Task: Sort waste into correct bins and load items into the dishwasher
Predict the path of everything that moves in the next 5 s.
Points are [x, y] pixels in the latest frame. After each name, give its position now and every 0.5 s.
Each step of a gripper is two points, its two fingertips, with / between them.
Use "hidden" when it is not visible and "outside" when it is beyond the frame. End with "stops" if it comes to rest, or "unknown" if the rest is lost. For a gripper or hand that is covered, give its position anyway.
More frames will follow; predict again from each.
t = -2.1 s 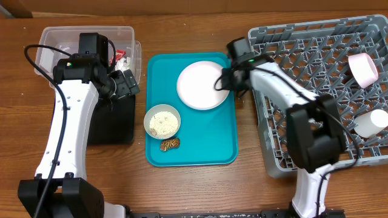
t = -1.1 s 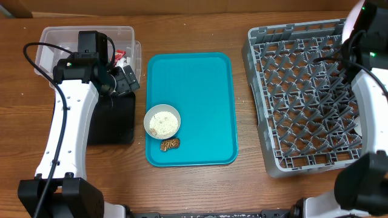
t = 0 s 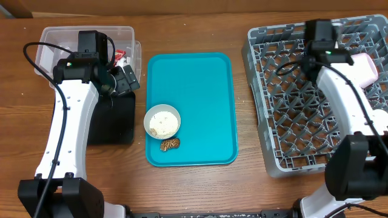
small white bowl: [162, 122] [162, 122] [162, 122] [162, 122] [164, 119] [165, 113] [148, 109] [127, 117] [122, 112] [117, 106] [103, 101]
white rice: [163, 124] [163, 124] [163, 124] [163, 124] [165, 122] [165, 116] [149, 113] [126, 121] [117, 121] [110, 125] [105, 123]
robot's left gripper: [104, 98]/[133, 84] [112, 99]/[141, 85] [160, 111]/[190, 110] [176, 129]/[195, 130] [177, 122]/[191, 124] [184, 116]/[184, 116] [167, 108]/[167, 108] [142, 115]/[142, 115] [135, 106]/[135, 106] [117, 102]/[117, 102] [98, 98]/[98, 98]
robot's right gripper: [320, 63]/[336, 63] [279, 74]/[311, 78] [267, 89]/[296, 94] stops

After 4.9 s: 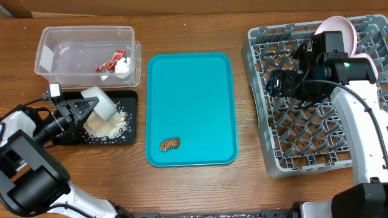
small white bowl: [99, 103] [120, 95] [140, 87] [159, 84] [176, 89] [194, 93] [196, 94] [197, 94] [202, 96] [207, 98] hidden
robot's left gripper: [98, 98]/[98, 98] [98, 99]/[98, 99] [110, 100]/[110, 100] [201, 87]/[201, 87] [207, 101]/[207, 102] [183, 93]/[198, 98] [124, 98]/[139, 91] [118, 120]/[135, 113] [120, 125]/[137, 119] [119, 124]/[137, 117] [119, 121]/[137, 114]
robot's right gripper: [267, 89]/[296, 94] [267, 89]/[296, 94] [267, 89]/[296, 94] [267, 88]/[296, 94] [267, 88]/[296, 94] [261, 74]/[286, 79] [209, 95]/[229, 93] [212, 97]/[223, 97] [217, 101]/[221, 101] [230, 90]/[230, 90] [339, 41]/[339, 41]

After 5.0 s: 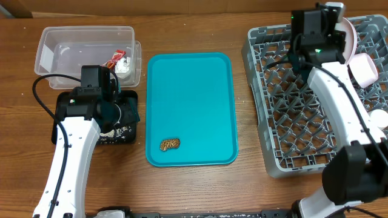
small white bowl: hidden hidden [304, 58] hidden [284, 74] stops
brown food scrap: [170, 144] [170, 144] [170, 144] [170, 144] [170, 144] [170, 144] [150, 139] [117, 131] [84, 123] [78, 122] [80, 122]
robot's left gripper: [119, 121]/[137, 114] [119, 121]/[137, 114] [119, 121]/[137, 114] [118, 122]/[139, 113] [147, 120]/[171, 124] [160, 138]/[183, 149] [167, 146]/[168, 147] [128, 111]/[130, 111] [76, 124]/[78, 122] [74, 129]/[80, 124] [67, 125]/[80, 115]
robot's right gripper: [339, 41]/[339, 41] [333, 56]/[333, 56] [310, 70]/[310, 70] [286, 85]/[306, 89] [276, 81]/[306, 92] [274, 82]/[303, 93] stops

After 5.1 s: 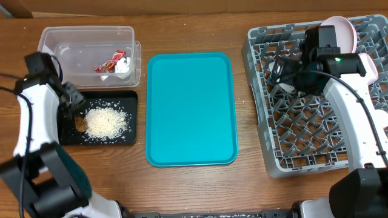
robot's left gripper: [64, 113]/[79, 102] [107, 130]/[138, 122] [104, 137]/[136, 128] [99, 147]/[133, 141] stops
robot's right gripper: [271, 73]/[300, 84] [264, 92]/[292, 100] [278, 88]/[310, 94] [294, 102]/[328, 108] [287, 101]/[320, 108] [301, 109]/[337, 115] [293, 117]/[326, 116] [281, 121]/[312, 120] stops

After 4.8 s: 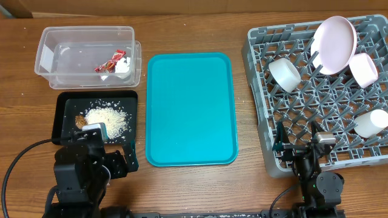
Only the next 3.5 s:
robot's left gripper: [99, 148]/[133, 142] [102, 138]/[135, 135] [109, 125]/[141, 127] stops

